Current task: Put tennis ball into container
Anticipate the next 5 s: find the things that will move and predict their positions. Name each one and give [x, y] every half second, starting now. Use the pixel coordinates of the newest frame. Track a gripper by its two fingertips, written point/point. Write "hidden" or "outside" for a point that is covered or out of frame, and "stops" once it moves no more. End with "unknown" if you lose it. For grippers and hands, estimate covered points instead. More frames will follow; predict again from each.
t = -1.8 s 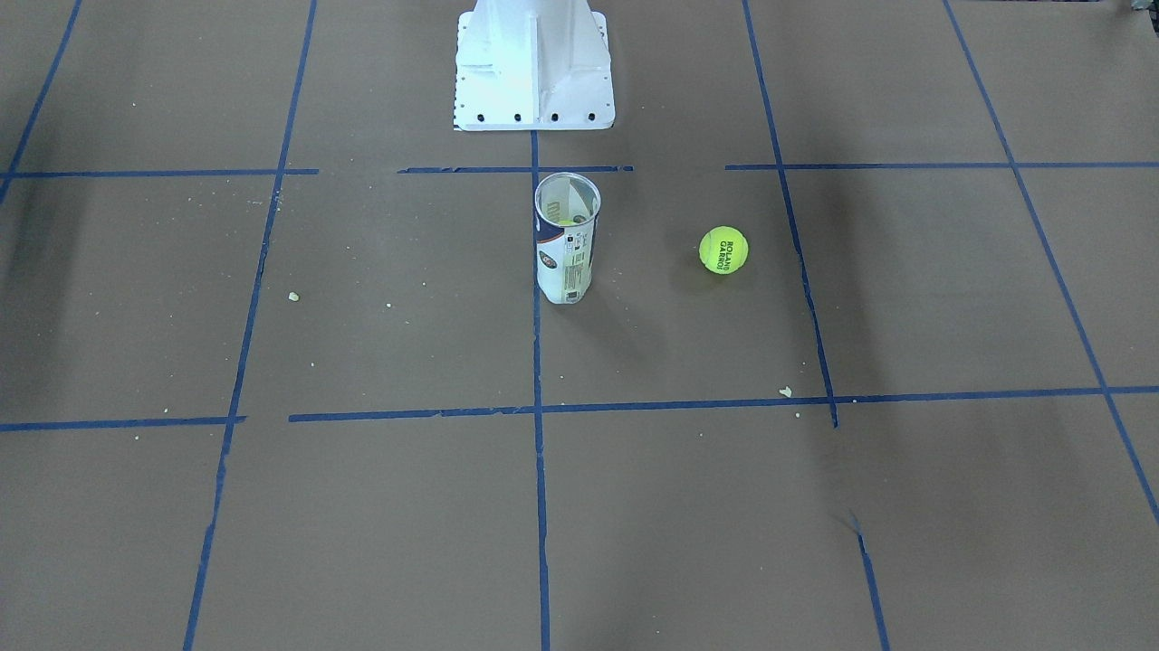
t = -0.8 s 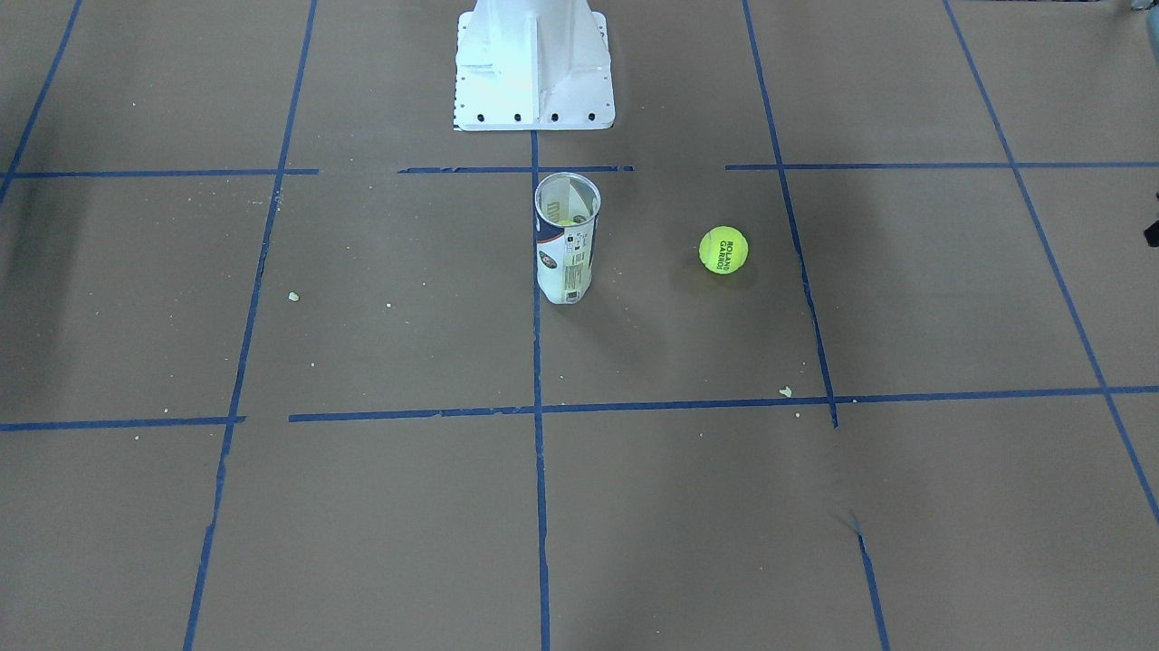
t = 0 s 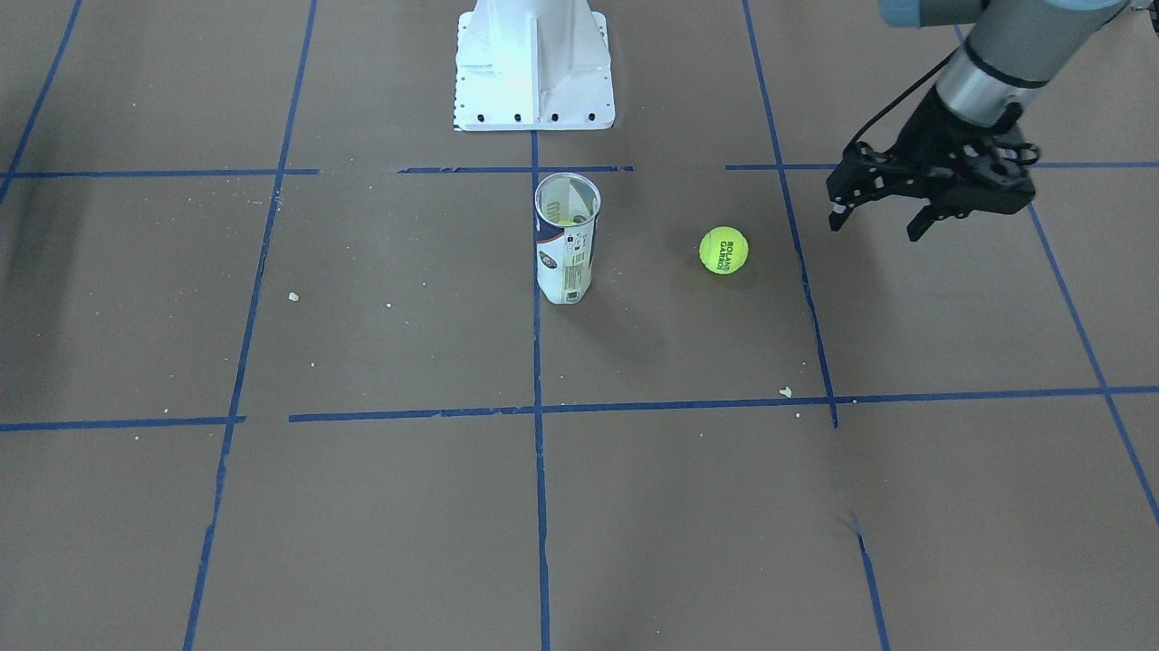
yellow-green tennis ball: [723, 250] [723, 250] [723, 250] [723, 250] [723, 250] [723, 250] [731, 237] [741, 222] [751, 207] [742, 159] [639, 144]
robot's left gripper: [905, 238]/[833, 229] [805, 262]/[739, 258] [773, 259]/[710, 258] [761, 255]/[701, 254] [765, 252]/[706, 251] [757, 252]/[700, 252] [751, 250]/[695, 249] [739, 250]/[699, 248] [770, 217]/[724, 216] [748, 144]/[694, 143] [630, 151]/[574, 154]

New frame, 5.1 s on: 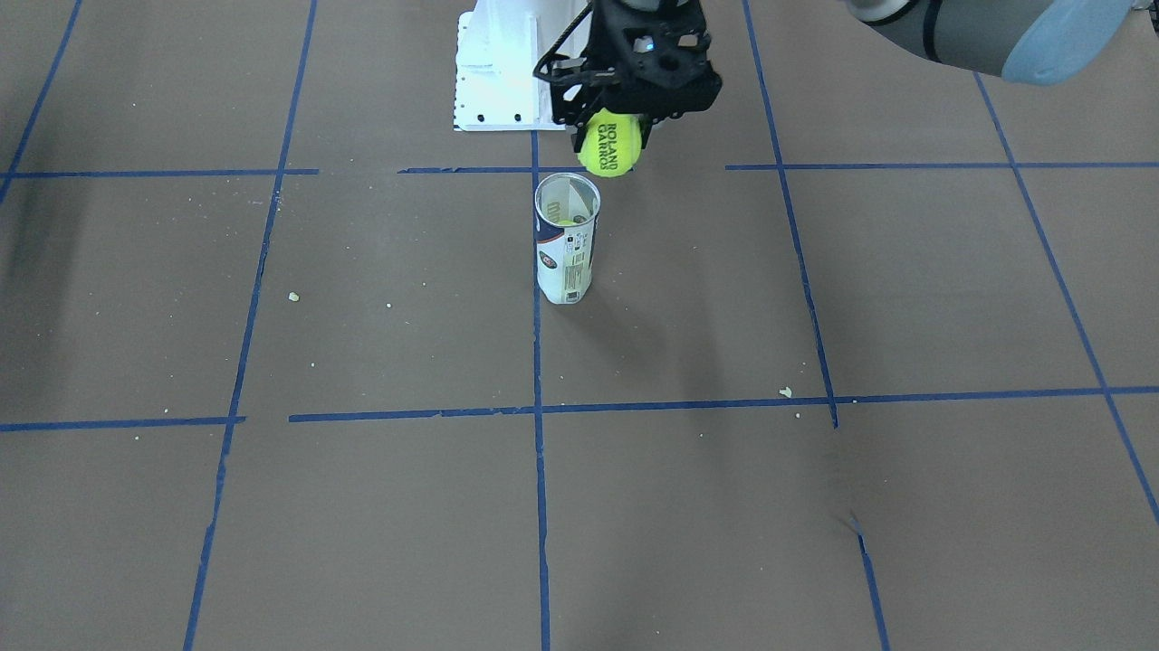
yellow-green tennis ball: [608, 143] [576, 166] [568, 176] [571, 180] [570, 190] [568, 201] [565, 212] stops
robot's left gripper: [608, 161]/[553, 165] [584, 172]/[531, 176] [597, 177]/[545, 181] [605, 177]/[541, 182] [610, 173]/[535, 179] [694, 195]/[616, 184] [957, 265]/[868, 251] outside/[1132, 235] outside outside outside

